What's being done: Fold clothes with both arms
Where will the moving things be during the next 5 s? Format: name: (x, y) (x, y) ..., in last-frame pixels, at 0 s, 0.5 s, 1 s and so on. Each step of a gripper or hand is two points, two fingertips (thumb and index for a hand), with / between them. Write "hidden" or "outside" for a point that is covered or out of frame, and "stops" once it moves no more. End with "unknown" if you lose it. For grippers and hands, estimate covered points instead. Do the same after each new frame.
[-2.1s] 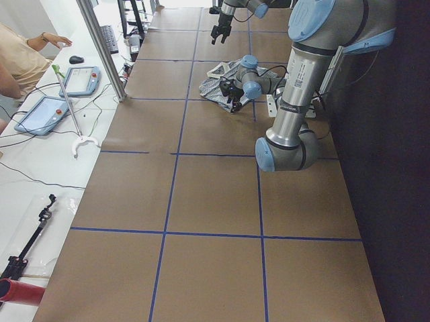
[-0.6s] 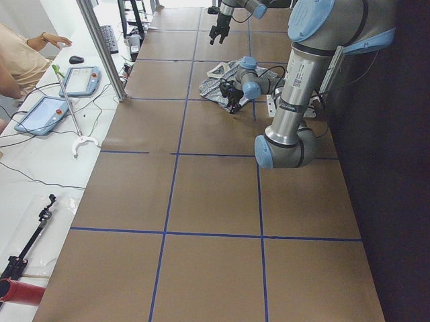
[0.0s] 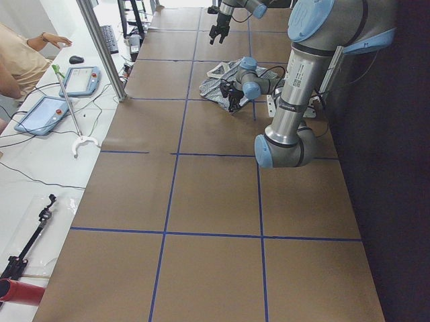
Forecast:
striped shirt: (227, 85) (223, 89) (220, 93) (213, 97) (204, 102) (200, 105) stops
robot's left gripper: (231, 113)/(229, 109) (229, 111)/(229, 111) (209, 113)/(209, 113) (173, 115)/(173, 114) (152, 116)/(152, 114) (158, 115)/(159, 108) (160, 116)/(162, 108) (159, 116)/(161, 109) (158, 120)/(160, 112) stops
robot's right gripper: (212, 45)/(220, 44) (212, 46)/(220, 44) (211, 45)/(220, 44) (211, 45)/(219, 44) (210, 46)/(219, 45) (208, 47)/(217, 46) (205, 50)/(214, 49) (207, 56)/(215, 54) (212, 70)/(220, 67) (218, 83)/(225, 79) (226, 90)/(228, 83)

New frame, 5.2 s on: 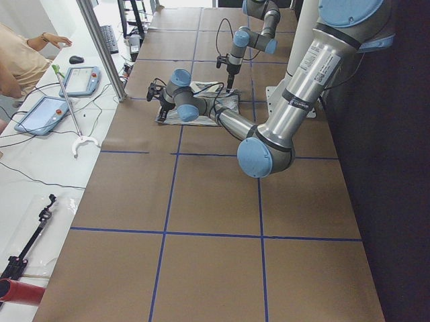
robot's right gripper: (228, 93)/(229, 84) (230, 95)/(230, 86) (231, 93)/(231, 84) (232, 94)/(233, 86) (233, 94)/(233, 89) (233, 93)/(234, 89) (234, 93)/(235, 90) (235, 92)/(236, 89) stops

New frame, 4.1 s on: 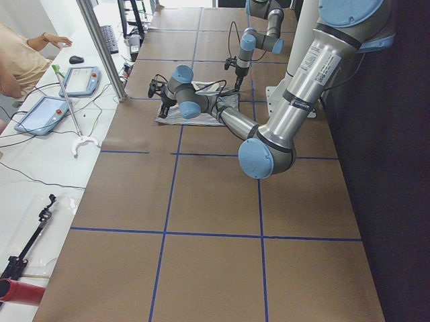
robot's left gripper: (161, 117)/(163, 109) (161, 116)/(164, 108) (162, 116)/(164, 107) (162, 115)/(164, 106) (162, 115)/(164, 106) (162, 115)/(164, 106) (162, 114)/(164, 105) (167, 111)/(168, 102) (177, 108)/(178, 98) (184, 108)/(185, 99) (196, 113)/(196, 104)
robot's right gripper: (237, 93)/(238, 90) (237, 93)/(238, 91) (237, 92)/(237, 91) (236, 93)/(237, 90) (236, 93)/(237, 90) (237, 92)/(237, 92) (236, 90)/(236, 90) (236, 88)/(236, 88) (235, 87)/(235, 87) (235, 82)/(235, 81) (234, 80)/(234, 80)

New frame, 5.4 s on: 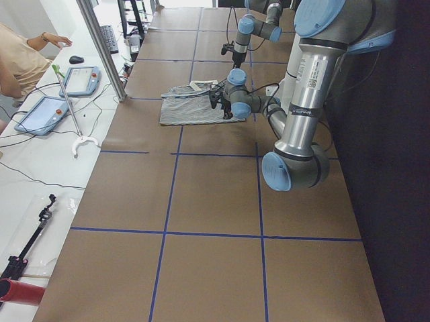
striped shirt: (202, 103) (202, 103) (202, 103) (203, 103) (205, 102) (208, 100) (203, 103) (200, 104) (198, 105) (193, 104) (191, 104)
robot's left gripper: (224, 118)/(222, 110) (239, 124)/(237, 115) (242, 122)/(240, 114) (243, 122)/(242, 116) (242, 119)/(242, 118) (246, 103)/(246, 102) (232, 94)/(232, 93) (199, 102)/(199, 102) (189, 113)/(189, 113) (182, 115)/(182, 115) (174, 121)/(174, 119)
robot's right gripper: (234, 80)/(234, 80) (234, 80)/(234, 80) (234, 80)/(234, 80) (234, 80)/(234, 80) (234, 80)/(234, 80) (236, 76)/(236, 76) (230, 67)/(230, 67) (202, 74)/(202, 74) (186, 86)/(186, 86) (180, 86)/(180, 86) (178, 87)/(179, 86)

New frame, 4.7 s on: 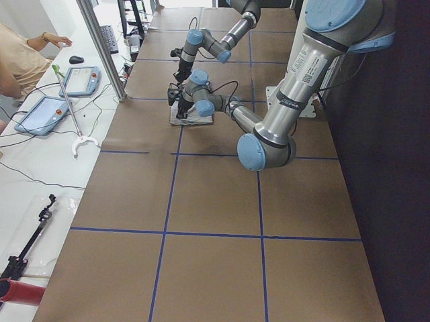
person's left hand: (61, 48)/(71, 45) (61, 49)/(71, 45) (61, 49)/(71, 45) (60, 50)/(71, 45) (60, 50)/(71, 46) (60, 50)/(71, 46) (60, 50)/(71, 46) (60, 51)/(71, 46) (60, 51)/(70, 49) (59, 52)/(69, 51) (58, 53)/(66, 52)
robot's left gripper: (179, 117)/(179, 117) (172, 123)/(172, 117) (173, 114)/(172, 107) (188, 106)/(188, 106) (190, 109)/(190, 109) (175, 109)/(175, 109) (153, 109)/(153, 109) (144, 121)/(144, 121) (129, 149)/(130, 148) (122, 187)/(128, 178) (134, 206)/(147, 185)
robot's right gripper: (180, 86)/(180, 86) (174, 86)/(179, 84) (163, 76)/(174, 74) (164, 71)/(174, 69) (167, 70)/(177, 67) (169, 69)/(179, 67) (172, 68)/(181, 66) (171, 58)/(179, 55) (175, 33)/(180, 29) (186, 12)/(187, 7) (195, 3)/outside

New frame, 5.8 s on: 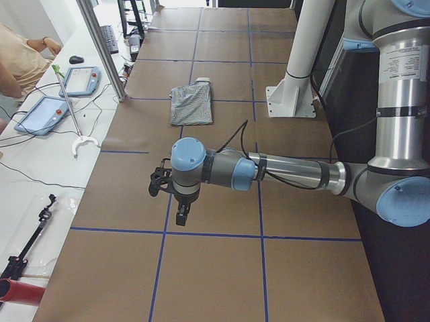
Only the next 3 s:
robot's left gripper: (182, 222)/(189, 198) (184, 219)/(190, 195) (183, 215)/(190, 192) (182, 212)/(190, 189) (181, 213)/(189, 190) (181, 212)/(188, 189) (184, 220)/(191, 196)

